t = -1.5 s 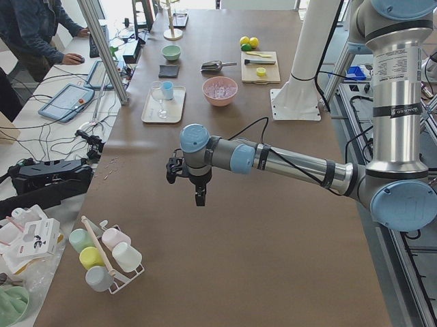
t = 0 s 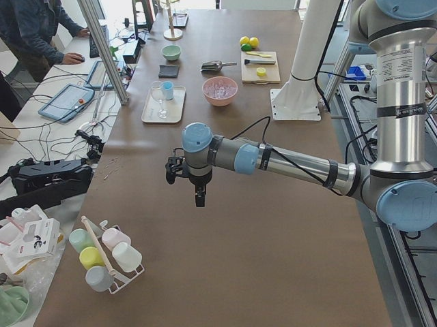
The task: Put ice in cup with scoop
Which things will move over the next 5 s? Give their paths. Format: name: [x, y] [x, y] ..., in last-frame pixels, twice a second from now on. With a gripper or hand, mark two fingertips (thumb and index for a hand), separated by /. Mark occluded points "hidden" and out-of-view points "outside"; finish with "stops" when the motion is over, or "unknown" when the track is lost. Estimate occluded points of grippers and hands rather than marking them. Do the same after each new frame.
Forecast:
robot's left gripper: [201, 204]/[203, 183] [199, 198]/[202, 177] [195, 178]/[204, 160] [204, 154]/[218, 142] [203, 139]/[219, 131] [200, 129]/[217, 128] [202, 122]/[218, 124] [206, 116]/[222, 118] [211, 114]/[227, 115] stops
robot's right gripper: [218, 10]/[217, 4] [217, 17]/[216, 11] [218, 33]/[217, 27] [221, 48]/[220, 41] [226, 58]/[226, 51] [228, 66]/[229, 59] [230, 69]/[230, 62] stops

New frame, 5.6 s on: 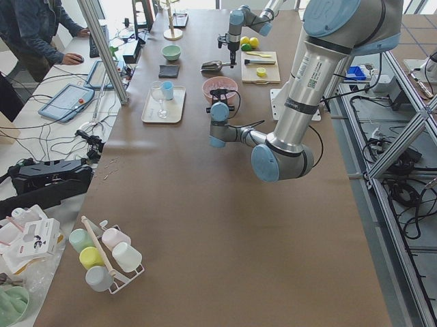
metal scoop: [215, 66] [215, 66] [215, 66] [214, 65] [211, 61] [203, 52] [200, 47] [206, 47] [212, 48] [220, 52] [227, 57]
hand on the left: [78, 57]/[83, 59] [78, 57]/[83, 59] [75, 55]/[80, 55] [79, 47]/[85, 46] [86, 41]/[91, 42] [79, 50]/[85, 51] [75, 55]/[81, 57] stops
robot's right gripper: [232, 70]/[231, 65] [232, 69]/[231, 66] [232, 69]/[231, 66] [231, 68]/[231, 67] [228, 64]/[228, 63] [220, 52]/[219, 50] [217, 44]/[215, 42] [221, 39]/[218, 38] [228, 38]/[225, 37] [238, 43]/[235, 42] [243, 42]/[240, 41]

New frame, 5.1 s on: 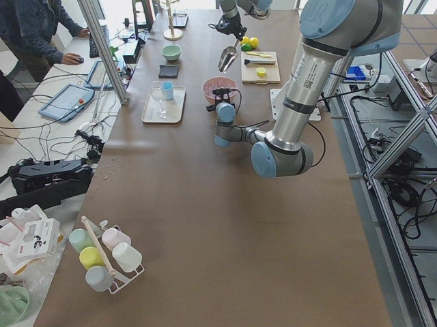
metal scoop: [228, 58] [227, 60] [225, 63] [226, 66] [227, 70] [228, 73] [227, 76] [224, 79] [223, 82] stops
hand on the left: [77, 57]/[83, 59] [82, 47]/[87, 49] [86, 38]/[92, 40] [84, 41]/[89, 42] [80, 45]/[86, 47] [77, 48]/[83, 50] stops
robot's right gripper: [242, 42]/[239, 41] [240, 44]/[237, 43] [238, 46]/[236, 45] [239, 49]/[236, 48] [240, 53]/[237, 51] [240, 55]/[237, 54] [240, 57]/[237, 56] [237, 62]/[234, 60] [235, 65]/[232, 64] stops

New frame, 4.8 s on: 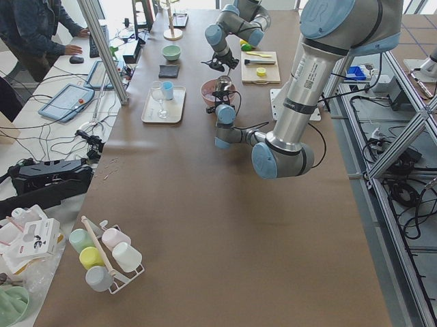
metal scoop: [223, 84] [225, 84] [225, 85] [224, 86] [223, 88] [224, 85] [226, 83] [227, 80] [217, 72] [208, 65] [200, 61]
hand on the left: [77, 48]/[83, 50] [77, 48]/[83, 50] [75, 50]/[81, 52] [73, 53]/[78, 55] [70, 56]/[75, 57] [73, 56]/[78, 58] [75, 56]/[81, 59] stops
robot's right gripper: [234, 69]/[231, 68] [235, 70]/[232, 69] [235, 71]/[232, 70] [233, 74]/[230, 73] [232, 76]/[229, 76] [232, 76]/[229, 75] [232, 76]/[229, 75] [235, 72]/[231, 71] [232, 66]/[229, 65] [225, 60]/[222, 59] [216, 57]/[214, 56]

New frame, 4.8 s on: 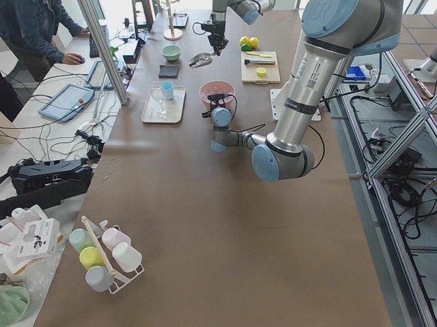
metal scoop: [202, 60] [196, 63] [190, 66] [186, 68] [183, 69] stops
hand on the left: [78, 57]/[83, 59] [78, 57]/[83, 59] [78, 57]/[83, 59] [78, 57]/[83, 59] [78, 57]/[83, 59] [78, 57]/[83, 59] [78, 57]/[83, 59] [77, 57]/[83, 59] [67, 54]/[71, 57] [53, 50]/[57, 55] [42, 47]/[45, 52]
hand on the right: [86, 35]/[91, 33] [85, 32]/[90, 29] [84, 29]/[89, 25] outside outside outside outside [76, 31]/[80, 31] outside outside outside
robot's left gripper: [207, 114]/[222, 112] [205, 117]/[220, 115] [200, 123]/[216, 120] [195, 131]/[211, 127] [193, 143]/[208, 136] [190, 157]/[204, 148] [181, 172]/[194, 160] [177, 179]/[188, 166] [179, 180]/[191, 167] [180, 177]/[192, 164] [179, 176]/[191, 163]
robot's right gripper: [219, 57]/[217, 56] [214, 58]/[212, 57] [211, 60]/[210, 58] [204, 62]/[203, 61] [199, 62]/[198, 61] stops

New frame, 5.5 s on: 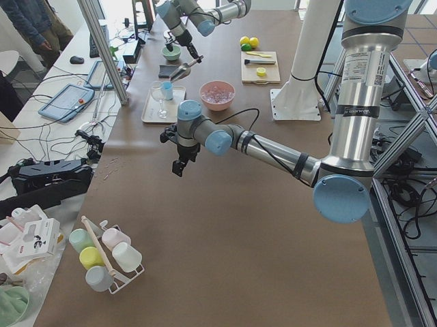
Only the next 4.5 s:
metal scoop: [182, 72] [191, 62] [201, 52] [211, 43] [214, 47] [216, 52] [217, 57] [216, 61] [212, 61] [209, 61]
robot's left gripper: [180, 176]/[192, 162] [180, 177]/[192, 164] [178, 186]/[189, 171] [182, 212]/[189, 193] [197, 237]/[198, 212] [207, 240]/[205, 214] [205, 236]/[203, 210] [203, 235]/[205, 210] [204, 237]/[207, 212] [205, 241]/[208, 215]
robot's right gripper: [201, 63]/[200, 61] [206, 51]/[205, 50] [223, 40]/[223, 38] [230, 45]/[230, 43] [233, 50]/[232, 48] [234, 56]/[234, 54] [234, 63]/[234, 61] [234, 64]/[234, 63] [230, 63]/[230, 61] [227, 64]/[227, 62]

